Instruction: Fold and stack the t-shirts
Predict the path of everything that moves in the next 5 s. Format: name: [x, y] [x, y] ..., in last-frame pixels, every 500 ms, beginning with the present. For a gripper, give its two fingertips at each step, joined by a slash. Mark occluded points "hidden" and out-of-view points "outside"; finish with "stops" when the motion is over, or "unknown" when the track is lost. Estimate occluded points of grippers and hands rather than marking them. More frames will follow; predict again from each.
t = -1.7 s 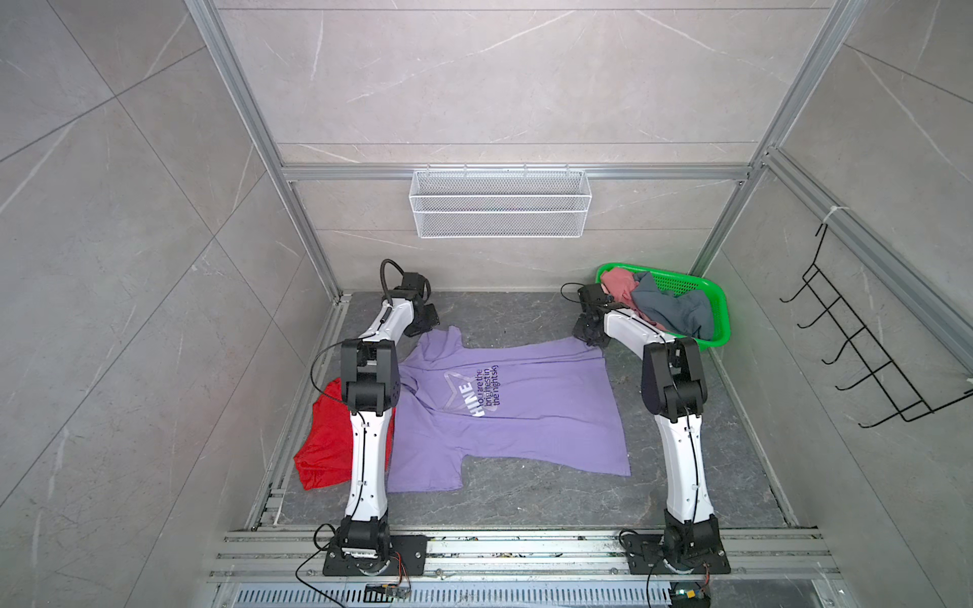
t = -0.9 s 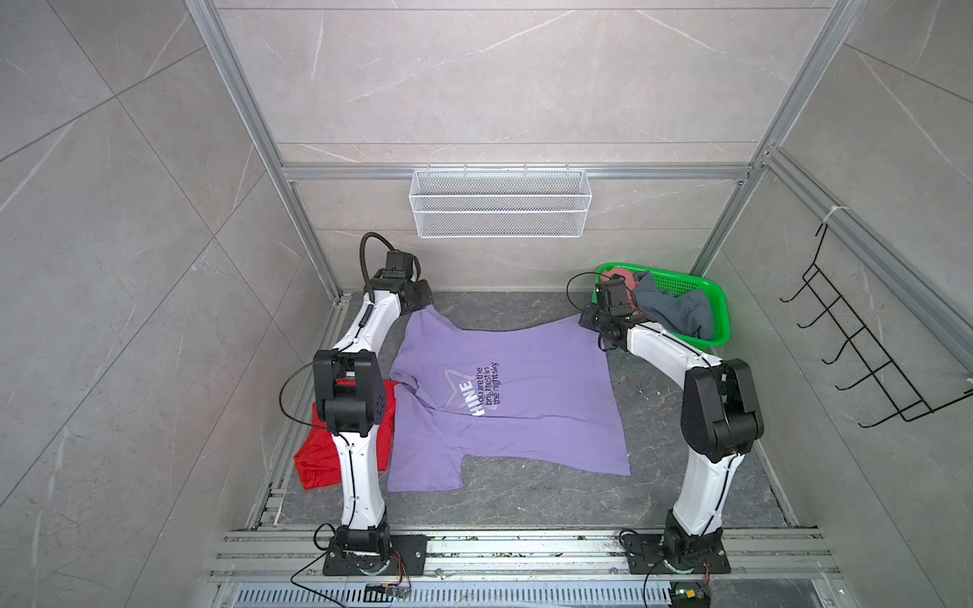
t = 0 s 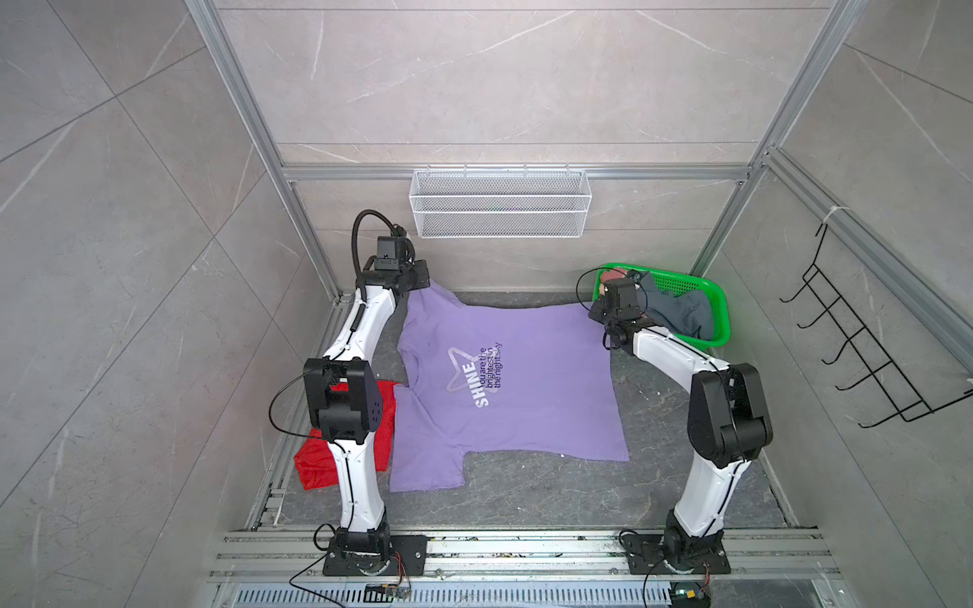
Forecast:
purple t-shirt: [503, 386] [503, 400] stops
robot's left gripper: [419, 273]/[420, 273] [415, 324]/[415, 324] [389, 362]/[404, 358] [419, 353]/[434, 350] [437, 357]/[450, 353] [447, 359]/[448, 359] [440, 388]/[455, 384] [426, 368]/[442, 362] [433, 383]/[447, 376] [434, 386]/[448, 378] [438, 376]/[451, 369]
robot's right gripper: [607, 304]/[607, 304] [603, 324]/[604, 324] [616, 337]/[638, 342] [584, 340]/[602, 346] [574, 360]/[592, 368] [580, 359]/[598, 367] [585, 359]/[603, 368] [581, 353]/[599, 362] [581, 356]/[600, 365] [574, 360]/[592, 368] [571, 361]/[589, 368]

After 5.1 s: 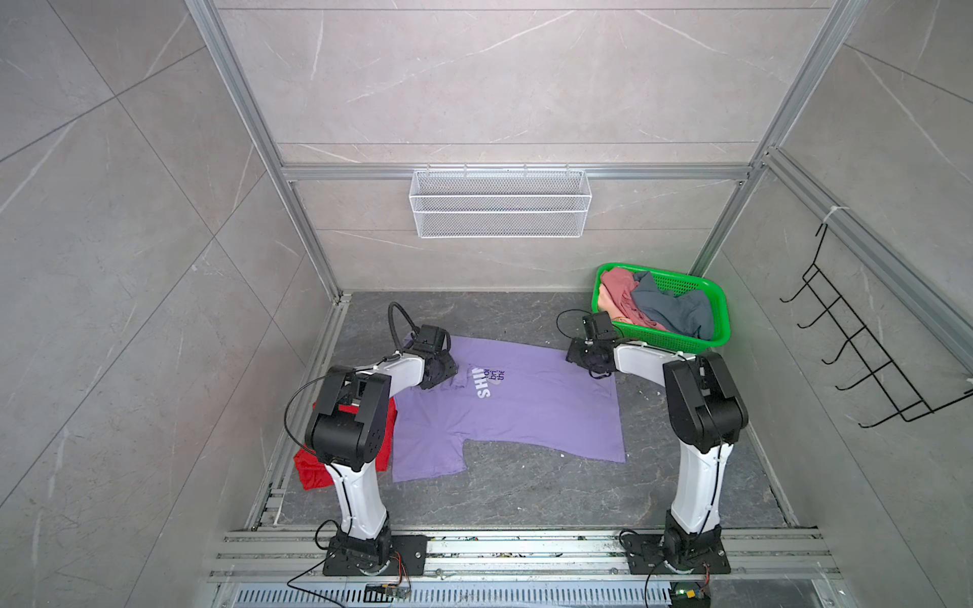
purple t-shirt: [502, 401] [509, 404] [512, 409] [511, 409] [511, 409] [511, 409] [511, 408] [512, 405] [513, 397] [513, 385] [512, 382]
robot's left gripper: [438, 378]/[451, 370] [450, 388]/[463, 379] [427, 393]/[445, 385] [400, 493]/[418, 480] [409, 506]/[425, 494] [425, 489]/[426, 488] [430, 481]/[430, 480] [434, 472]/[434, 471] [437, 410]/[438, 410] [424, 361]/[425, 360] [411, 348]/[429, 339]
robot's right gripper: [569, 353]/[587, 360] [579, 350]/[597, 357] [605, 346]/[626, 354] [632, 389]/[658, 405] [633, 396]/[658, 414] [626, 427]/[648, 444] [629, 443]/[649, 457] [626, 450]/[627, 451] [622, 405]/[622, 406] [614, 378]/[615, 379] [604, 362]/[618, 376]

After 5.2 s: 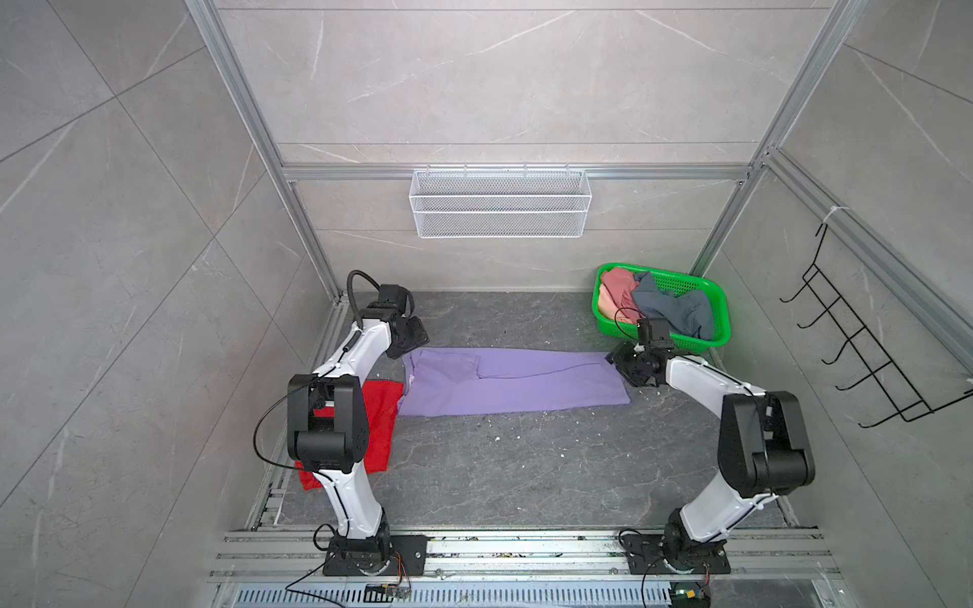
purple t-shirt: [512, 382] [512, 381] [513, 377] [509, 393] [511, 403] [511, 404] [510, 403] [509, 403] [508, 402] [508, 393] [508, 379]
robot's left gripper: [408, 348]/[426, 339] [447, 377]/[465, 368] [449, 378]/[465, 366] [468, 341]/[484, 334] [497, 342]/[514, 339] [484, 366]/[502, 361] [485, 433]/[506, 429] [474, 500]/[494, 494] [480, 500]/[491, 495] [490, 498]/[490, 498] [501, 430]/[501, 430]
robot's right gripper: [607, 356]/[621, 371] [578, 347]/[594, 356] [568, 367]/[583, 373] [534, 417]/[548, 422] [511, 439]/[529, 442] [516, 438]/[536, 439] [539, 451]/[563, 453] [548, 481]/[571, 486] [539, 490]/[559, 495] [552, 495]/[553, 495] [533, 428]/[534, 428]

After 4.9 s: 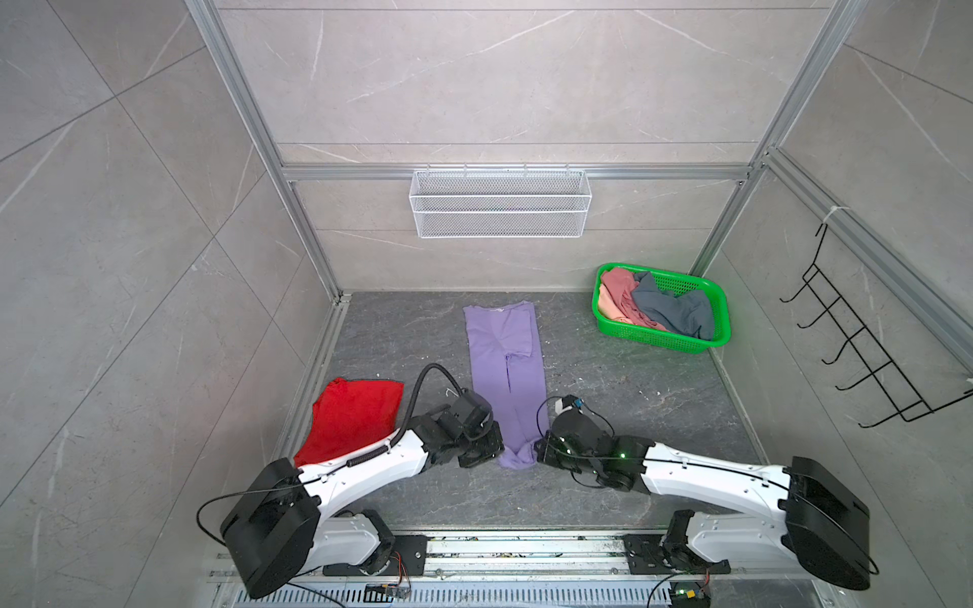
purple t-shirt: [508, 383] [508, 365] [506, 361] [506, 359] [506, 359] [505, 360] [504, 361] [503, 380] [504, 406] [503, 391] [506, 383]
robot's left gripper: [502, 448]/[502, 448] [488, 388]/[488, 388] [485, 361]/[486, 360] [465, 344]/[475, 333] [476, 392]/[491, 381] [471, 425]/[486, 413] [483, 410]/[488, 404] [487, 431]/[487, 431] [484, 459]/[485, 458] [472, 399]/[473, 399] [479, 370]/[480, 370]
robot's right gripper: [536, 445]/[537, 446] [526, 378]/[527, 378] [533, 362]/[533, 363] [537, 337]/[547, 345] [548, 366]/[562, 375] [541, 402]/[558, 415] [540, 404]/[543, 408] [542, 421]/[543, 421] [552, 449]/[553, 449] [533, 390]/[534, 391] [535, 365]/[536, 366]

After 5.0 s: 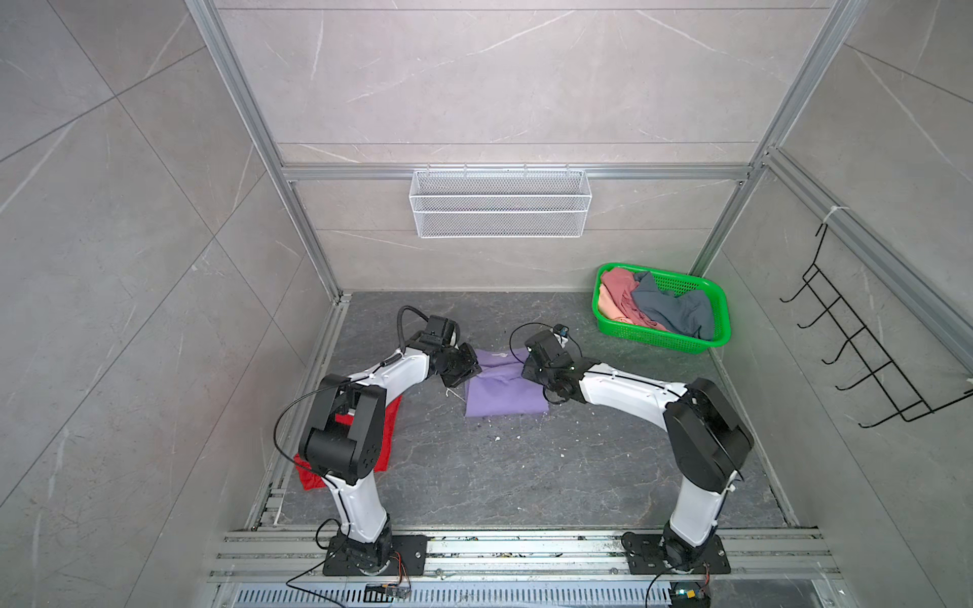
purple t-shirt: [506, 383] [502, 371] [502, 371] [501, 373] [502, 385] [507, 414] [509, 415] [509, 415] [509, 413] [509, 405] [508, 397]
robot's left gripper: [479, 370]/[480, 370] [464, 344]/[469, 336] [471, 354]/[483, 344] [464, 395]/[481, 389] [477, 414]/[479, 413] [456, 428]/[479, 421] [468, 405]/[488, 402] [472, 397]/[485, 395] [480, 390]/[481, 390] [481, 371]/[481, 371] [472, 366]/[485, 363]
robot's right gripper: [535, 365]/[536, 365] [529, 334]/[543, 342] [529, 347]/[545, 354] [527, 390]/[547, 395] [533, 409]/[535, 409] [550, 424]/[573, 427] [534, 391]/[555, 391] [524, 386]/[541, 384] [531, 382]/[532, 382] [528, 363]/[529, 363] [531, 365]/[537, 365]

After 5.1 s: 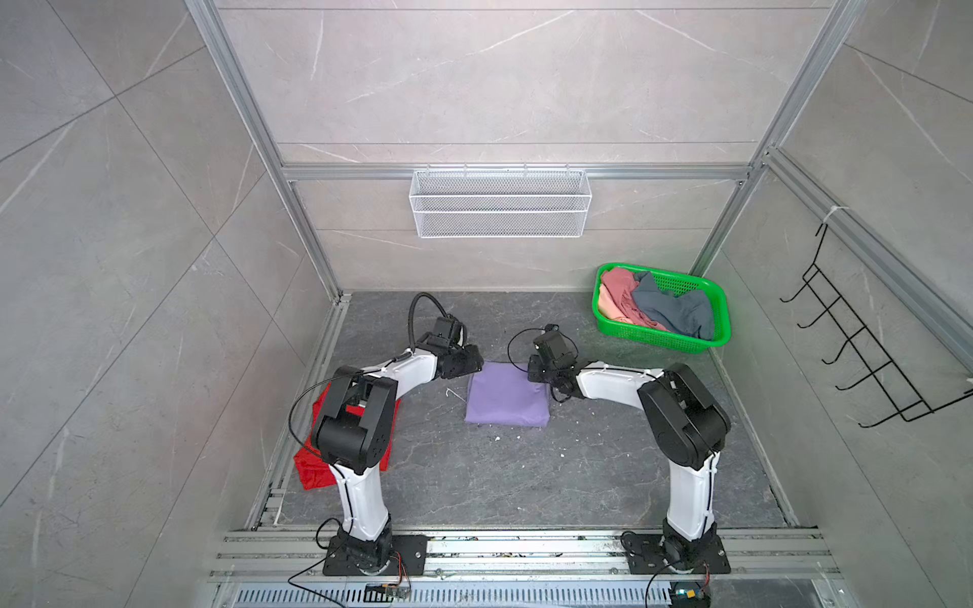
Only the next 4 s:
robot's left gripper: [467, 366]/[484, 362] [456, 402]/[478, 395] [474, 423]/[483, 416] [504, 415]/[506, 415] [497, 432]/[515, 424] [477, 439]/[505, 418] [498, 430]/[516, 403] [515, 423]/[526, 398] [521, 410]/[522, 404]
robot's right gripper: [530, 364]/[544, 366] [544, 386]/[567, 394] [531, 414]/[549, 431] [518, 408]/[531, 428] [527, 414]/[529, 418] stops

